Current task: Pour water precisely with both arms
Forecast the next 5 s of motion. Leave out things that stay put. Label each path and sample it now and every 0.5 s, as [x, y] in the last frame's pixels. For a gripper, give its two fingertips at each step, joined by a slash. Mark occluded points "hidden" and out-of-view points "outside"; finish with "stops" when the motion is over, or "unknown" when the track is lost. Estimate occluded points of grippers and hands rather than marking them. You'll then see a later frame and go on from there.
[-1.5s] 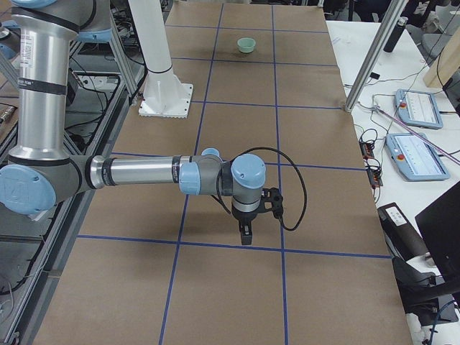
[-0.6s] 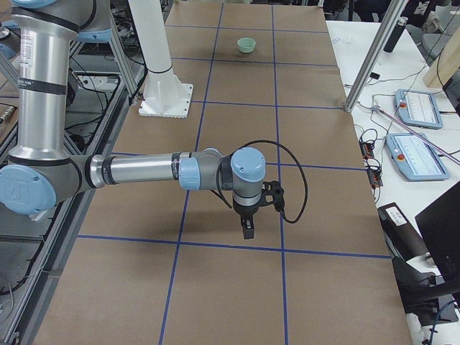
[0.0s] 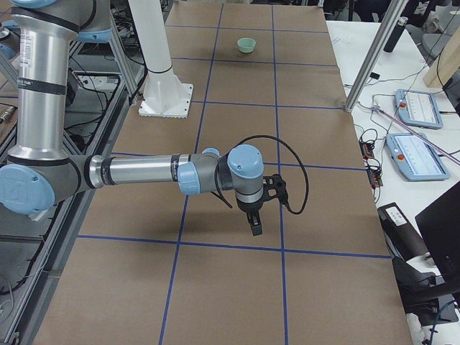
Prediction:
pale green bowl: [247, 45] [247, 45] [247, 45] [247, 45] [247, 46] [247, 48] [248, 49] [250, 54] [257, 66] [257, 80] [255, 93]
robot's left gripper: outside outside [266, 1]/[261, 6] [256, 16]/[254, 21] [251, 28]/[250, 34] [248, 36]/[246, 41] [247, 42]/[247, 43] [252, 47]/[252, 47] [260, 59]/[260, 59] [256, 81]/[256, 81] [255, 95]/[255, 95]
robot's right gripper: [249, 207]/[256, 231] [252, 200]/[260, 224] stops

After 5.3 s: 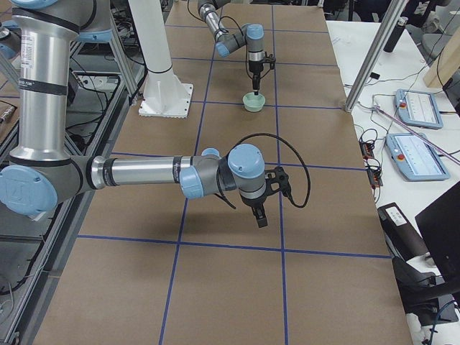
robot's left gripper: [257, 92]/[256, 96] [262, 64]/[258, 71] [270, 28]/[264, 35] [275, 4]/[268, 9] outside stops
robot's right gripper: [254, 198]/[262, 221] [252, 186]/[260, 210] [243, 161]/[248, 184] [236, 150]/[236, 172] [221, 149]/[222, 169] [213, 156]/[215, 174] [212, 157]/[214, 172] [213, 155]/[212, 172] [212, 156]/[209, 171] [210, 163]/[210, 167] [214, 163]/[214, 163]

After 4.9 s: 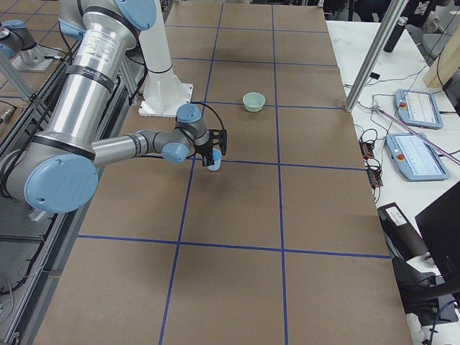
light blue cup: [213, 160] [226, 146] [239, 133] [249, 121] [250, 111] [253, 104] [257, 99] [255, 96] [253, 95] stops
robot's right gripper: [213, 164]/[213, 164] [222, 162]/[222, 162] [240, 146]/[240, 147] [250, 119]/[250, 120] [250, 109]/[250, 109] [254, 103]/[254, 103] [258, 96]/[258, 96] [258, 91]/[258, 91] [255, 89]/[255, 89] stops

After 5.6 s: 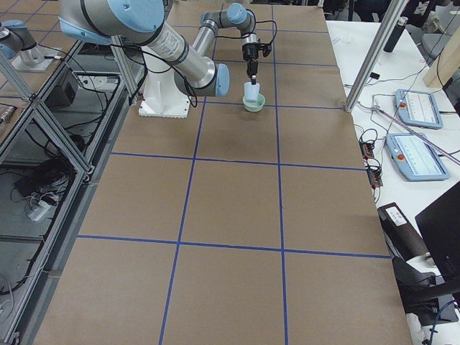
light blue cup: [252, 92] [253, 91] [254, 91] [254, 90] [253, 90] [253, 89] [252, 88] [253, 87] [255, 87] [256, 97] [253, 105]
robot's right gripper: [254, 86]/[254, 86] [255, 85]/[255, 85] [257, 84]/[257, 84] [257, 85]/[257, 84] [256, 83]/[256, 83] [255, 83]/[256, 83] [255, 82]/[255, 82] [255, 80]/[255, 80] [257, 81]/[257, 81] [258, 92]/[259, 92] [256, 105]/[256, 105]

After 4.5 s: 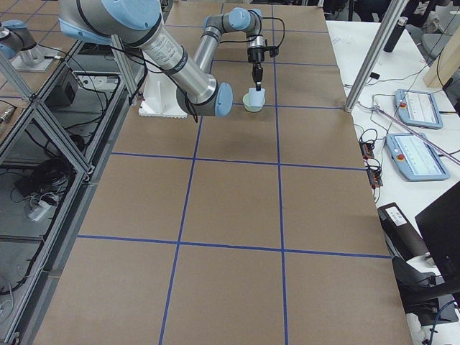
light blue cup: [257, 97] [254, 105] [249, 111] [245, 117] [239, 126] [231, 134] [223, 142] [219, 148] [220, 154] [220, 160] [220, 162]
robot's right gripper: [258, 92]/[259, 92] [256, 105]/[256, 105] [252, 107]/[252, 107] [247, 116]/[247, 116] [242, 128]/[242, 128] [231, 142]/[231, 143] [222, 145]/[223, 146] [221, 150]/[221, 151] [221, 152]/[221, 155] [223, 147]/[224, 153] [238, 135]/[241, 151]

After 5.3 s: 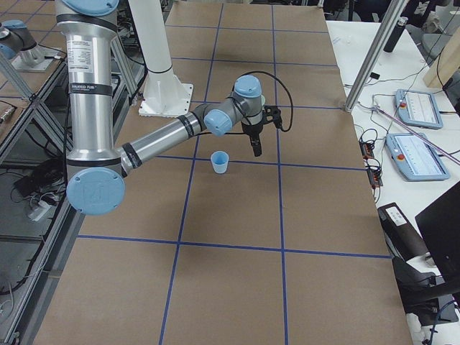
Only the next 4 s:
robot's left gripper: outside outside [269, 17]/[267, 18] [266, 42]/[264, 45] [257, 67]/[258, 73] [252, 86]/[253, 94] [252, 90]/[253, 98] [253, 94]/[253, 99] [253, 95]/[253, 95]
robot's right gripper: [253, 139]/[258, 156] [270, 165]/[277, 184] [268, 201]/[273, 224] [263, 218]/[269, 242] stops

